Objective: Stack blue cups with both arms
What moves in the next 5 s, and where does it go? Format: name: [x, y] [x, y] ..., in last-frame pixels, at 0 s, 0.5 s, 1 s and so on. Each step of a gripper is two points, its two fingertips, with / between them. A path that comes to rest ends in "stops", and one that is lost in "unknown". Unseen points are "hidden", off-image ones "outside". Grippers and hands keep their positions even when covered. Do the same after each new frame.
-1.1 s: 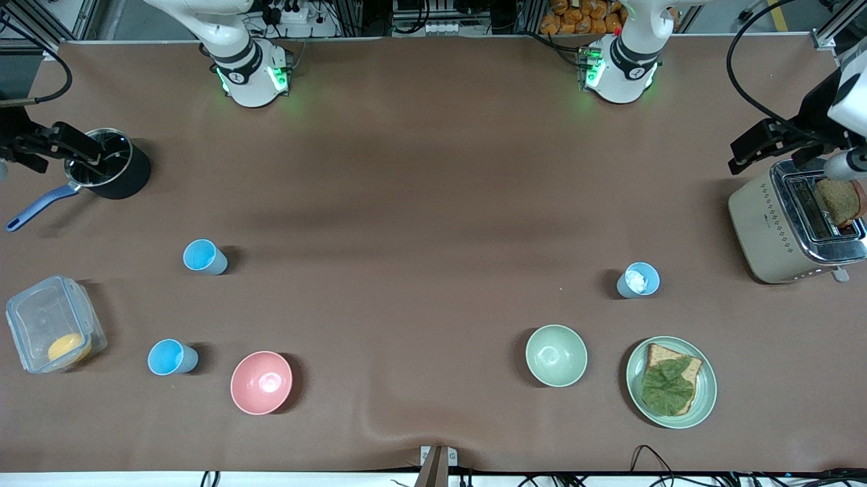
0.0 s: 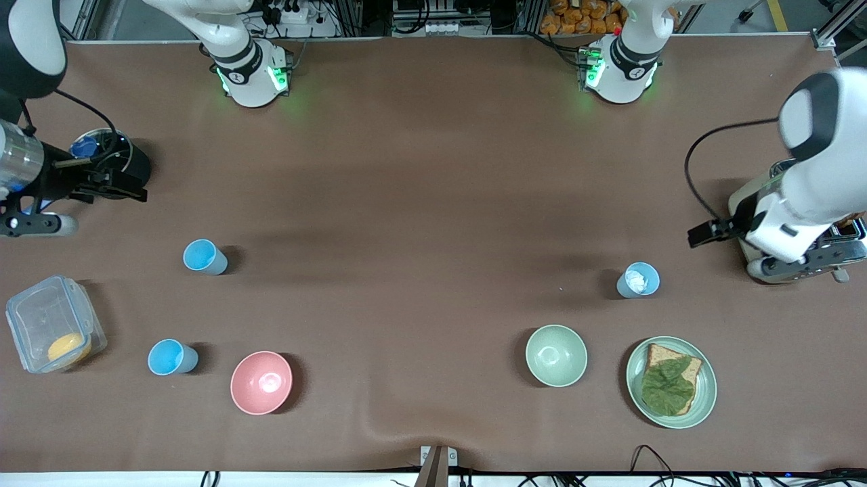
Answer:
blue cup: [205, 257] [205, 257] [205, 257] [205, 257] [206, 257] [206, 257] [201, 252] [220, 245] [293, 232] [382, 216] [415, 210]
pale blue cup with white inside: [638, 281] [638, 281] [638, 281] [637, 281] [610, 278] [499, 240] [434, 214] [421, 220] stops
robot's left gripper: [693, 244]/[737, 235] [661, 262]/[698, 254] [648, 275]/[679, 269] [646, 276]/[660, 274] [625, 276]/[626, 276] [510, 236]/[511, 236] [438, 200]/[439, 200] [428, 213]/[431, 212] [434, 247]/[460, 237] [585, 254]/[633, 243] [672, 217]/[725, 206]
robot's right gripper: [94, 198]/[144, 197] [112, 204]/[157, 204] [136, 242]/[174, 244] [160, 256]/[195, 257] [173, 253]/[206, 254] [187, 254]/[200, 255] [192, 256]/[193, 256] [198, 243]/[200, 243] [286, 233]/[288, 233] [376, 211]/[378, 212] [407, 200]/[409, 201]

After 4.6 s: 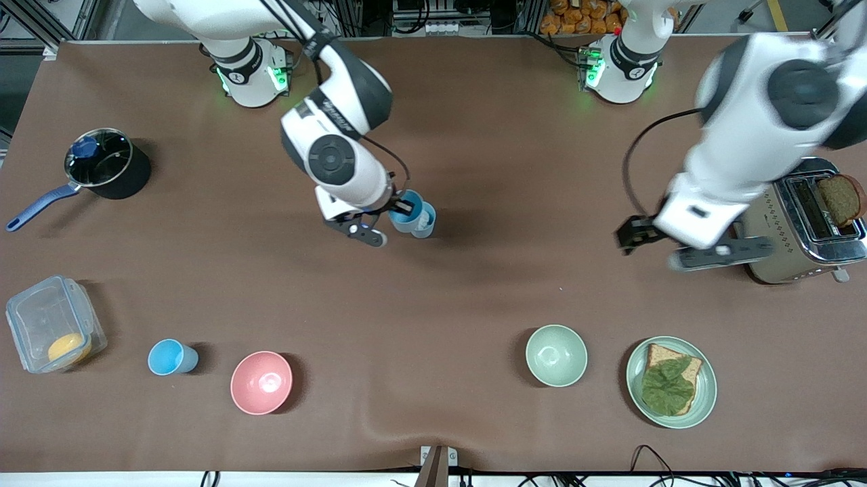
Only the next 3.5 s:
blue cup: [408, 211] [418, 210] [426, 209] [422, 211] stops
robot's left gripper: [626, 251]/[676, 243] [687, 201]/[741, 190] [707, 183]/[762, 172] [716, 182]/[772, 171] [709, 180]/[765, 170] [710, 180]/[766, 170] stops
robot's right gripper: [393, 206]/[394, 207] [407, 201]/[409, 201] [417, 199]/[419, 200] [411, 203]/[412, 204] [398, 202]/[411, 209] [296, 205]/[338, 213] [155, 228]/[202, 231] [95, 197]/[147, 199]

